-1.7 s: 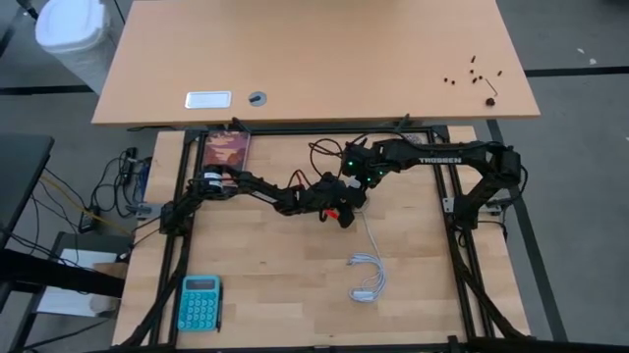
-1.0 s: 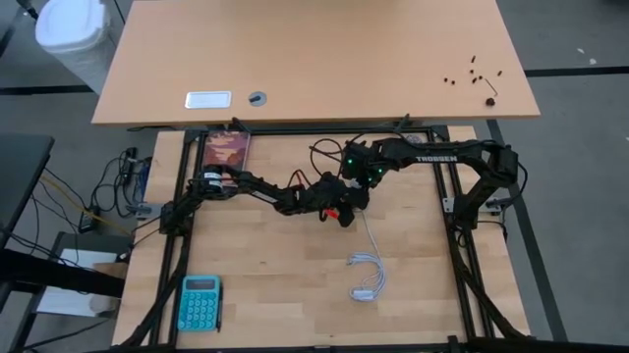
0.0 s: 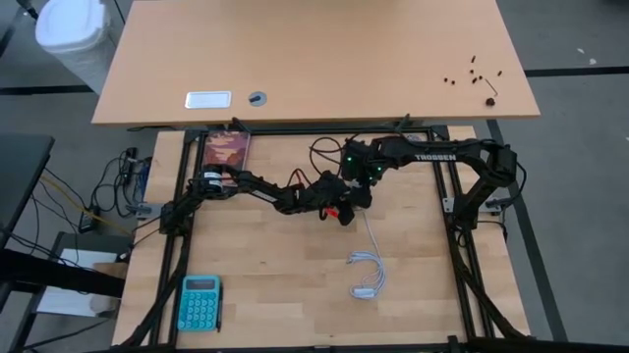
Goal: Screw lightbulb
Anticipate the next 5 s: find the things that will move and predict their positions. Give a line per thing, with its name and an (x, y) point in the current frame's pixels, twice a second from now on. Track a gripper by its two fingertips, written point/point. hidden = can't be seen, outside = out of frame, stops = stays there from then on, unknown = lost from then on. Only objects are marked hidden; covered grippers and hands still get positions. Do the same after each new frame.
robot's right gripper: (353, 196)/(356, 183) (358, 197)/(352, 183) (360, 193)/(354, 177) (357, 194)/(357, 172) (352, 187)/(366, 172) (348, 191)/(365, 179) (349, 194)/(364, 185) (350, 193)/(359, 186) (354, 199)/(354, 186) (356, 195)/(347, 182) (348, 193)/(347, 170)

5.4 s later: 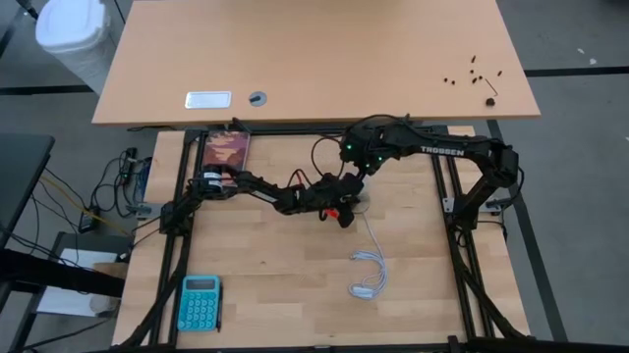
robot's right gripper: (347, 185)/(359, 168) (349, 194)/(364, 181) (349, 195)/(358, 185) (352, 198)/(358, 186) (355, 196)/(347, 182) (353, 195)/(348, 179) (351, 186)/(361, 169) (352, 196)/(366, 182) (354, 200)/(365, 189) stops

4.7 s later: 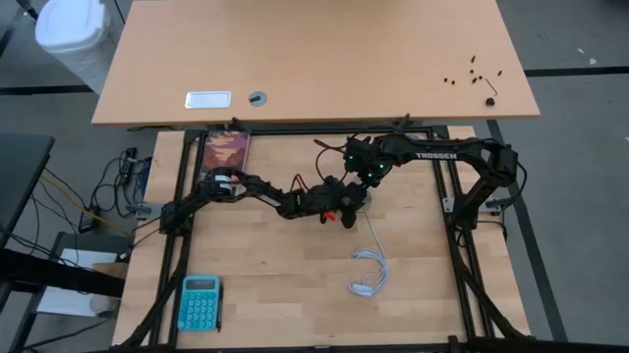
robot's right gripper: (353, 198)/(364, 187) (351, 197)/(362, 186) (353, 195)/(363, 183) (353, 193)/(361, 184) (355, 196)/(357, 183) (360, 196)/(351, 184) (356, 198)/(353, 180) (352, 195)/(364, 178) (355, 197)/(369, 183) (383, 190)/(393, 173) (359, 203)/(367, 187)

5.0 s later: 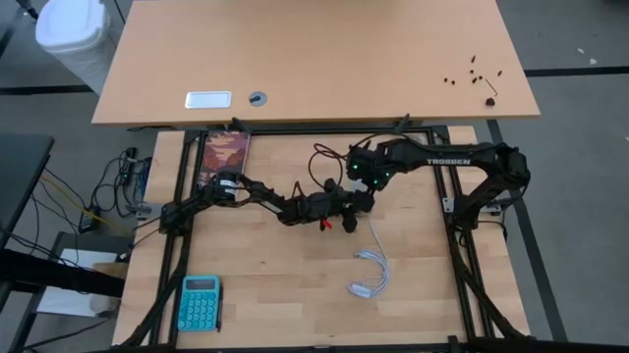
white light bulb: (361, 188) (361, 186) (361, 187) (361, 187) (361, 186) (361, 185) (361, 183) (362, 177) (364, 162) (367, 146) (368, 143)
robot's right gripper: (359, 203)/(367, 187) (373, 185)/(382, 169) (365, 193)/(372, 177) (358, 201)/(365, 185) (357, 196)/(365, 182) (380, 184)/(388, 169) (363, 200)/(368, 185) (376, 180)/(385, 165) (381, 187)/(391, 173) (377, 193)/(386, 180) (377, 172)/(390, 165)

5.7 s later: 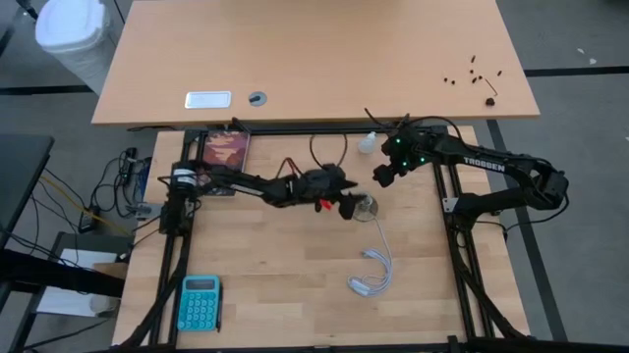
white light bulb: (368, 143) (369, 143) (370, 143) (370, 144) (369, 144) (369, 145) (370, 148) (367, 153) (351, 170) (335, 186) (320, 199)
robot's left gripper: (358, 184)/(367, 196) (349, 158)/(355, 166) (347, 126)/(355, 134) (331, 116)/(340, 126) (315, 121)/(322, 133) (313, 121)/(321, 132) (313, 120)/(321, 132) (316, 116)/(324, 127) (311, 108)/(320, 120) (293, 82)/(306, 93) (288, 76)/(301, 87)
robot's right gripper: (373, 179)/(384, 171) (373, 168)/(386, 167) (371, 163)/(385, 164) (361, 145)/(376, 146) (359, 135)/(375, 136) (360, 145)/(376, 144) (363, 142)/(379, 140) (356, 157)/(370, 152) (338, 181)/(349, 172) (329, 198)/(338, 186) (317, 212)/(323, 199)

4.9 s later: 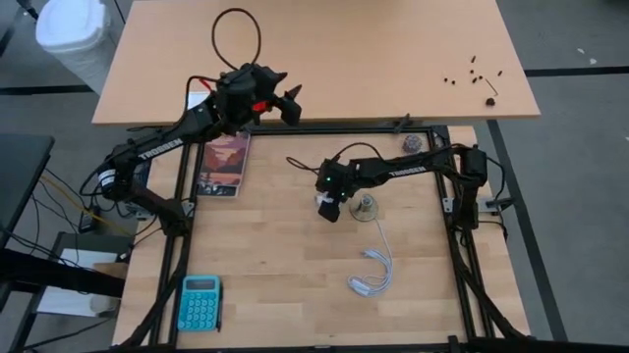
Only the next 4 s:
white light bulb: (322, 199) (309, 198) (295, 197) (282, 196) (281, 193) (281, 190) (281, 191) (285, 201) (297, 209)
robot's left gripper: (286, 74)/(300, 85) (291, 85)/(304, 99) (302, 105)/(311, 120) (307, 117)/(313, 132) (324, 118)/(332, 131) (327, 108)/(335, 121) (327, 108)/(335, 121) (325, 102)/(334, 114) (321, 125)/(328, 138)
robot's right gripper: (321, 211)/(327, 197) (310, 216)/(314, 202) (322, 206)/(327, 190) (359, 193)/(365, 176) (392, 200)/(397, 187) (401, 197)/(404, 182) stops

